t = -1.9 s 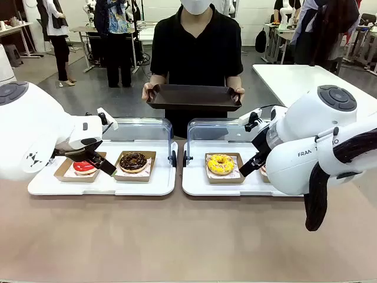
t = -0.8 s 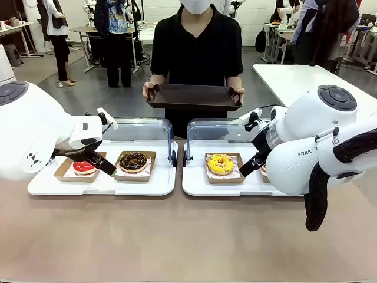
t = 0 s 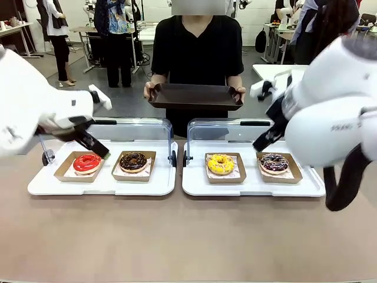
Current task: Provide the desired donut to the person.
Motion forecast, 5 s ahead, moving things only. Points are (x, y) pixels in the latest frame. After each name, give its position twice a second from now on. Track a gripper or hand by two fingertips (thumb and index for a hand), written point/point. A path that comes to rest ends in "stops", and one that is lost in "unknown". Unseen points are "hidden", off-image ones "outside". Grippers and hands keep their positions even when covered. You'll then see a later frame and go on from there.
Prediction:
dark serving tray with handles: (196, 97) (195, 96) (195, 96) (194, 96) (192, 96) (192, 95) (191, 95) (190, 95) (189, 95) (188, 95) (186, 96)
hand on the right: (238, 90)/(241, 100) (237, 89)/(240, 100) (237, 89)/(240, 100) (236, 89)/(239, 100) (235, 89)/(238, 99) (234, 88)/(237, 99) (233, 88)/(236, 98) (233, 88)/(236, 98) (234, 87)/(237, 98) (268, 70)/(268, 86) (286, 78)/(287, 96)
robot's left gripper: (108, 158)/(89, 145) (81, 120)/(60, 105) (74, 112)/(52, 97) (73, 112)/(53, 97) (50, 102)/(45, 92) (8, 97)/(16, 87) outside outside stops
robot's right gripper: (278, 138)/(255, 153) (293, 106)/(267, 124) (296, 103)/(270, 122) (297, 102)/(272, 119) (315, 93)/(304, 104) (335, 101)/(335, 110) (364, 99)/(365, 110) outside stops

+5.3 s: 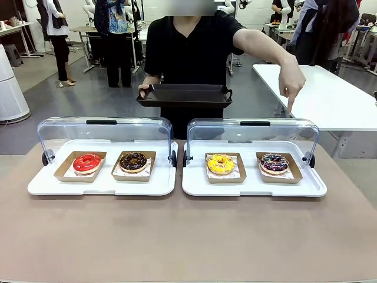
dark serving tray with handles: (184, 96) (179, 96) (176, 96) (177, 97) (179, 97) (182, 97) stops
hand on the left: (148, 87)/(143, 97) (143, 87)/(138, 97) (139, 88)/(134, 98) (140, 88)/(134, 98) (142, 88)/(137, 98) (146, 87)/(141, 97) (147, 86)/(142, 96) stops
hand on the right: (286, 94)/(289, 113) (281, 94)/(284, 113) (278, 93)/(281, 112) (279, 92)/(282, 111) stops
robot's right gripper: outside outside outside outside (362, 110)/(366, 129) (317, 132)/(323, 156) (306, 154)/(311, 178) (304, 154)/(310, 177) (302, 158)/(308, 181) (298, 166)/(305, 189) (294, 165)/(301, 187)

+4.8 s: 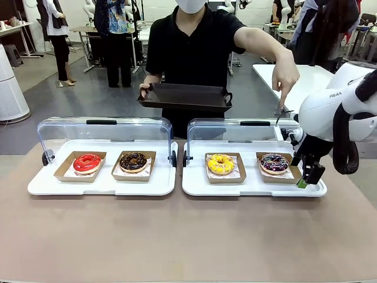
white-drizzled dark donut in a cardboard box: (278, 167) (278, 167) (278, 167) (278, 167) (278, 167) (277, 166) (276, 165) (278, 163) (283, 157) (294, 129) (297, 114)
hand on the right: (279, 90)/(281, 110) (280, 89)/(282, 108) (280, 89)/(283, 108) (280, 88)/(282, 108) (274, 88)/(276, 106) (257, 88)/(262, 103) (240, 88)/(248, 100) (230, 88)/(235, 100) (232, 88)/(237, 99) (232, 86)/(237, 96) (234, 86)/(238, 98)
robot's right gripper: (295, 166)/(302, 188) (295, 165)/(301, 187) (293, 167)/(299, 188) (296, 165)/(300, 185) (292, 169)/(296, 188) (292, 179)/(293, 184) (291, 179)/(292, 182) (292, 175)/(292, 176) (307, 174)/(307, 174) (326, 149)/(326, 149) (320, 118)/(320, 118)

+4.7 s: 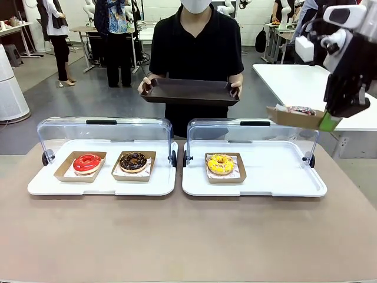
white-drizzled dark donut in a cardboard box: (298, 117) (297, 111) (295, 106) (295, 106) (295, 106) (267, 88) (238, 71) (220, 69) (217, 91) (216, 100) (216, 100)
dark serving tray with handles: (190, 92) (188, 96) (186, 99) (186, 102) (186, 104) stops
hand on the left: (150, 82)/(143, 93) (143, 84)/(137, 96) (136, 86)/(131, 99) (135, 89)/(130, 102) (133, 91)/(128, 106) stops
hand on the right: (232, 85)/(237, 96) (235, 86)/(239, 99) (239, 88)/(242, 103) (240, 90)/(242, 106) (241, 92)/(243, 108) stops
robot's right gripper: (325, 131)/(326, 131) (316, 117)/(316, 118) (317, 115)/(317, 116) (317, 115)/(317, 116) (317, 115)/(317, 116) (296, 84)/(296, 84) (248, 60)/(248, 60) (232, 76)/(232, 76) (230, 98)/(230, 99) (229, 103)/(231, 111) (229, 102)/(231, 113)

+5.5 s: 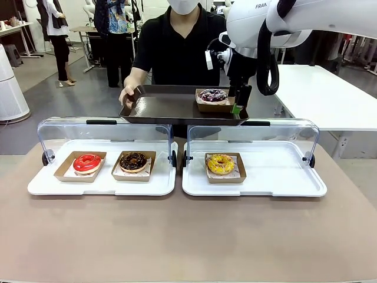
white-drizzled dark donut in a cardboard box: (215, 100) (214, 100) (213, 95) (214, 87) (215, 85) (215, 88) stops
dark serving tray with handles: (184, 105) (182, 105) (182, 101) (186, 92) (190, 89) (191, 92) (192, 92) stops
hand on the left: (133, 93)/(128, 107) (131, 94)/(126, 107) (131, 90)/(126, 103) (138, 83)/(132, 94) (146, 81)/(141, 92) (150, 84)/(145, 94) (151, 84)/(146, 94) (152, 84)/(146, 94) (152, 84)/(147, 94) (146, 78)/(143, 91) (140, 71)/(139, 86)
hand on the right: (241, 93)/(242, 108) (238, 92)/(239, 108) (236, 88)/(238, 103) (234, 81)/(237, 93) (232, 79)/(236, 91) (231, 81)/(235, 93) stops
robot's right gripper: (230, 96)/(233, 113) (249, 90)/(255, 105) (324, 95)/(338, 114) (327, 118)/(335, 140) (328, 116)/(337, 139) (329, 117)/(338, 139) (327, 97)/(336, 118) (352, 100)/(371, 117) (376, 101)/outside outside outside

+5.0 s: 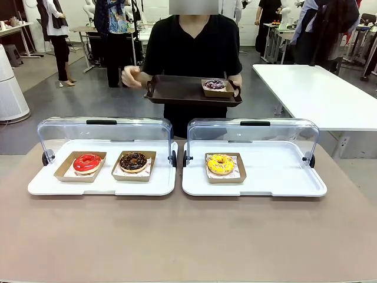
white-drizzled dark donut in a cardboard box: (217, 88) (217, 87) (215, 87) (212, 87) (209, 88) (211, 88) (214, 89) stops
dark serving tray with handles: (194, 91) (194, 92) (193, 92) (190, 92) (186, 94) (189, 94) (191, 94) stops
hand on the left: (140, 71)/(139, 86) (130, 87)/(134, 101) (124, 98)/(131, 112) (123, 100)/(131, 116) (119, 104)/(128, 118) (121, 103)/(129, 118) (123, 103)/(131, 117) stops
hand on the right: (233, 83)/(236, 94) (232, 82)/(236, 94) (230, 81)/(234, 93) (227, 81)/(231, 92) (224, 82)/(228, 93) (227, 82)/(231, 94) (230, 82)/(234, 95) (232, 83)/(236, 95) stops
robot's left gripper: outside outside outside outside (6, 117)/(24, 89) (62, 167)/(77, 140) (82, 176)/(97, 154) (83, 174)/(97, 153) (83, 174)/(98, 153) (95, 182)/(109, 163) (108, 182)/(120, 164)

